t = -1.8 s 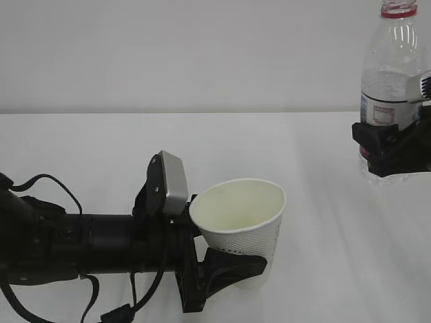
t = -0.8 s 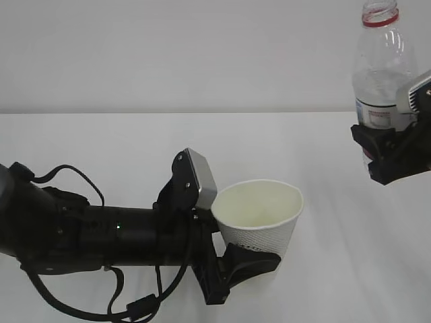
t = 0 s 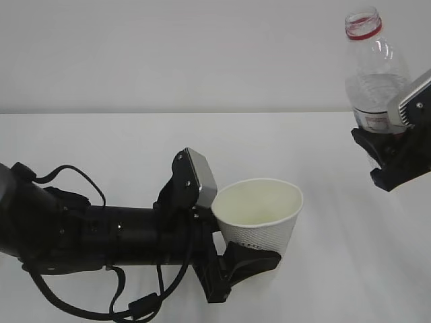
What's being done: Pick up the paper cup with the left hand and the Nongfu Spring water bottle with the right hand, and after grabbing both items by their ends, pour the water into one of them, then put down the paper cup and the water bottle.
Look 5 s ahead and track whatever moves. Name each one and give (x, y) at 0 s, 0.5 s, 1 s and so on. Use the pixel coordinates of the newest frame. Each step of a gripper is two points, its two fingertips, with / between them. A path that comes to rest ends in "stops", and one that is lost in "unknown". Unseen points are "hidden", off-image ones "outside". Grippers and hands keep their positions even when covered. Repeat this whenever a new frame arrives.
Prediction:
white paper cup: (258, 227) (258, 226) (252, 220) (251, 216) (260, 222) (266, 227) (269, 224) (273, 221) stops
clear water bottle with red neck ring: (381, 98) (372, 105) (371, 112) (370, 110) (365, 109) (359, 113) (355, 114) (353, 116) stops
robot's left gripper: (251, 220)/(267, 252) (251, 220)/(268, 251) (252, 220)/(268, 252) (254, 221)/(271, 253) (263, 225)/(280, 256) (270, 230)/(286, 264) (270, 232)/(286, 265) (276, 222)/(292, 255) (277, 228)/(292, 261) stops
robot's right gripper: (358, 139)/(388, 112) (355, 143)/(381, 112) (359, 156)/(384, 126) (355, 148)/(382, 117) (352, 141)/(377, 107) (349, 143)/(371, 107) (351, 143)/(369, 106) (353, 143)/(368, 105) (357, 141)/(371, 102) (359, 141)/(371, 102) (362, 140)/(373, 100)

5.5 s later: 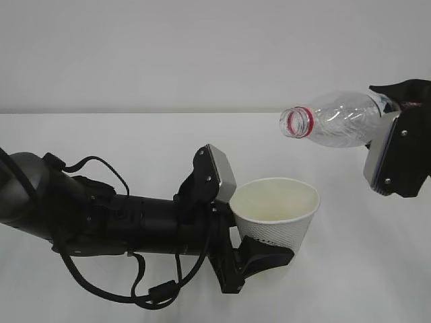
robot's right gripper: (362, 134)/(372, 95) (365, 131)/(374, 91) (366, 124)/(375, 84) (366, 117)/(375, 77) stops

